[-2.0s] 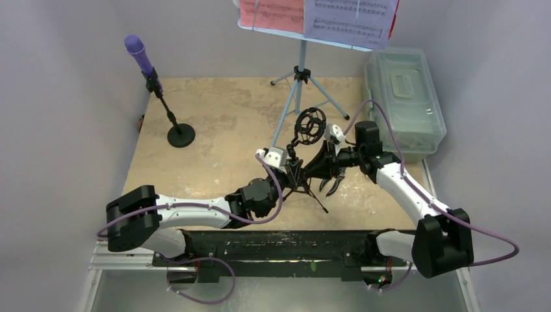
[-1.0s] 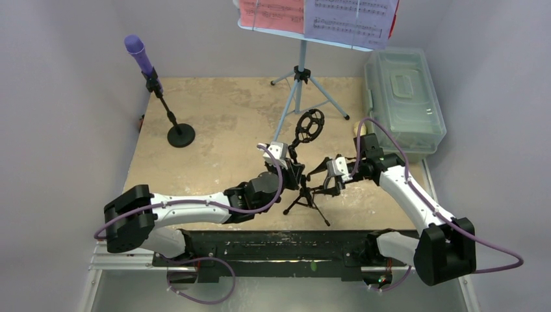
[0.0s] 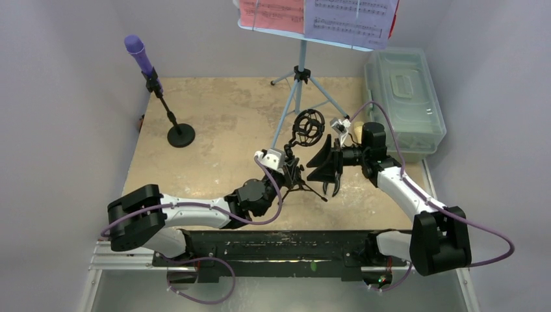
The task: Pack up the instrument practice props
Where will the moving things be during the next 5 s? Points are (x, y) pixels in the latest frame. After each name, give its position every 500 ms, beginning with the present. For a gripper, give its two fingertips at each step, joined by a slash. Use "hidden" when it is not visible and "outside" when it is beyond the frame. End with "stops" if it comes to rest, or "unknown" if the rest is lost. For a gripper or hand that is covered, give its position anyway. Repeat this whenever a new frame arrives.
black mini tripod with shock mount: (303, 152) (305, 153) (305, 153) (308, 159) (308, 161) (308, 156) (304, 167) (287, 168) (282, 171) stops
robot's left gripper: (296, 156)/(298, 157) (298, 155)/(300, 156) (299, 155)/(301, 156) (300, 158)/(302, 159) (303, 163)/(305, 163) (300, 158)/(302, 159) (291, 152)/(305, 161) (276, 161)/(297, 175) (278, 169)/(295, 183) (281, 175)/(293, 185) (273, 180)/(283, 188)
robot's right gripper: (307, 177)/(306, 165) (303, 168)/(305, 163) (302, 167)/(302, 166) (306, 175)/(306, 172) (312, 195)/(307, 177) (321, 189)/(318, 163) (323, 186)/(322, 160) (324, 185)/(323, 159) (324, 184)/(324, 158) (311, 192)/(308, 165) (294, 186)/(289, 162)

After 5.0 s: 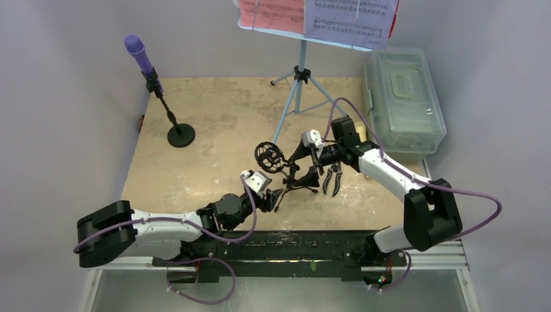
black mini tripod with shock mount: (282, 172) (282, 173) (285, 181) (304, 168) (320, 147) (328, 148) (343, 156) (373, 162) (400, 160) (405, 160) (405, 167)
robot's left gripper: (273, 179)/(283, 188) (271, 178)/(281, 187) (269, 177)/(279, 185) (268, 177)/(278, 185) (267, 176)/(277, 184) (264, 178)/(274, 186) (260, 177)/(271, 185) stops
robot's right gripper: (293, 185)/(288, 162) (288, 178)/(286, 166) (291, 177)/(289, 172) (310, 162)/(310, 156) (326, 145)/(327, 140) (332, 140)/(334, 136) (344, 153)/(346, 148) (377, 163)/(381, 159) (406, 166)/(410, 163) (408, 163)/(413, 160) (414, 168)/(419, 165)

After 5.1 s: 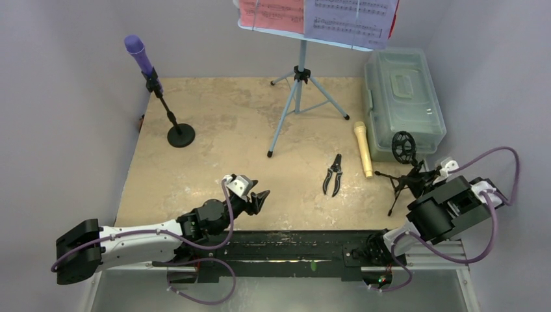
robot's left gripper: (258, 181)/(269, 189) (258, 180)/(269, 188) (258, 179)/(268, 187) (257, 178)/(268, 187) (252, 174)/(268, 185) (222, 148)/(246, 151) (172, 121)/(188, 111) (164, 116)/(176, 111) (170, 113)/(179, 111) (166, 101)/(174, 100) (171, 104)/(173, 103)
robot's right gripper: (403, 177)/(410, 173) (400, 187)/(418, 171) (413, 180)/(436, 159) (406, 156)/(432, 131) (325, 159)/(332, 133) (307, 181)/(313, 158) (307, 179)/(312, 154) (307, 180)/(312, 155) (307, 183)/(311, 158) stops

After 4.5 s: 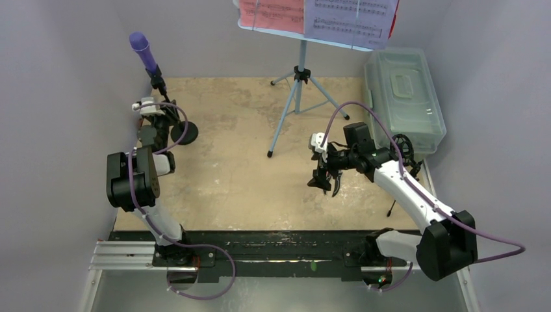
purple toy microphone: (146, 58) (148, 58) (198, 65) (267, 102) (295, 126) (286, 131) (279, 129) stops
black round-base microphone stand: (174, 112) (180, 113) (219, 125) (259, 157) (275, 175) stops
robot's left gripper: (167, 101)/(174, 100) (173, 103)/(174, 103) (221, 111)/(222, 111) (271, 151)/(272, 152) (284, 164)/(285, 166) (275, 162)/(280, 172) (257, 154)/(269, 171) (252, 154)/(265, 173) (254, 143)/(270, 166) (263, 145)/(277, 170) (266, 146)/(279, 169)
robot's right gripper: (308, 184)/(311, 160) (308, 185)/(311, 161) (308, 189)/(310, 164) (310, 192)/(309, 167) (310, 193)/(309, 168) (311, 195)/(309, 169) (312, 195)/(310, 169) (311, 179)/(308, 151) (302, 157)/(297, 128) (285, 150)/(278, 121) (274, 144)/(271, 133)

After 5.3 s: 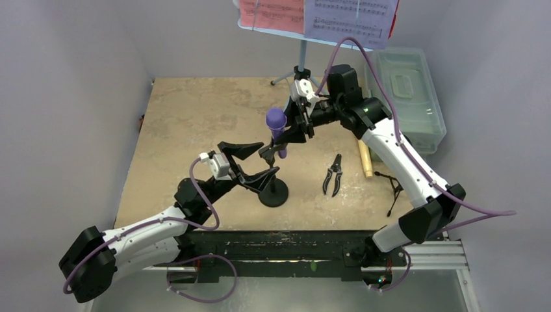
purple toy microphone: (278, 131) (279, 131) (291, 133) (303, 134) (314, 144) (325, 144) (336, 145) (340, 147) stops
robot's left gripper: (264, 144)/(278, 166) (273, 151)/(275, 154) (272, 149)/(277, 155) (269, 147)/(277, 156) (259, 147)/(277, 166) (251, 158)/(269, 175) (246, 160)/(266, 175) (246, 160)/(265, 175) (246, 160)/(265, 176) (245, 160)/(266, 176) (252, 167)/(271, 184)
robot's right gripper: (274, 140)/(272, 130) (275, 141)/(273, 130) (281, 139)/(280, 128) (298, 141)/(298, 130) (309, 152)/(311, 142) (319, 144)/(325, 137) (331, 144)/(338, 139) (341, 142)/(350, 138) (344, 141)/(359, 135) (344, 141)/(358, 135) (326, 147)/(339, 135)

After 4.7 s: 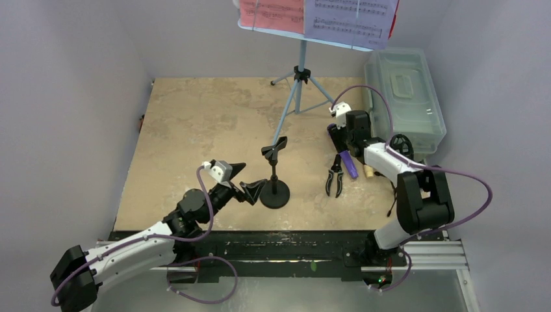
black round-base microphone stand: (275, 177) (275, 177) (275, 177) (275, 177) (285, 167) (294, 167) (296, 165) (295, 165) (298, 168) (299, 172) (303, 168)
robot's left gripper: (246, 164)/(266, 179) (260, 169)/(276, 187) (265, 167)/(280, 186) (279, 164)/(281, 167) (285, 158)/(286, 159) (297, 155)/(298, 156) (296, 151)/(298, 152) (294, 149)/(295, 150) (272, 159)/(284, 172) (288, 171)/(298, 191) (281, 173)/(290, 197)
robot's right gripper: (339, 142)/(354, 135) (318, 157)/(327, 142) (312, 177)/(315, 152) (312, 184)/(311, 159) (309, 189)/(306, 163) (302, 188)/(299, 169) (298, 189)/(294, 172) (295, 182)/(295, 180) (299, 184)/(298, 180) (300, 188)/(299, 184) (304, 184)/(303, 180)

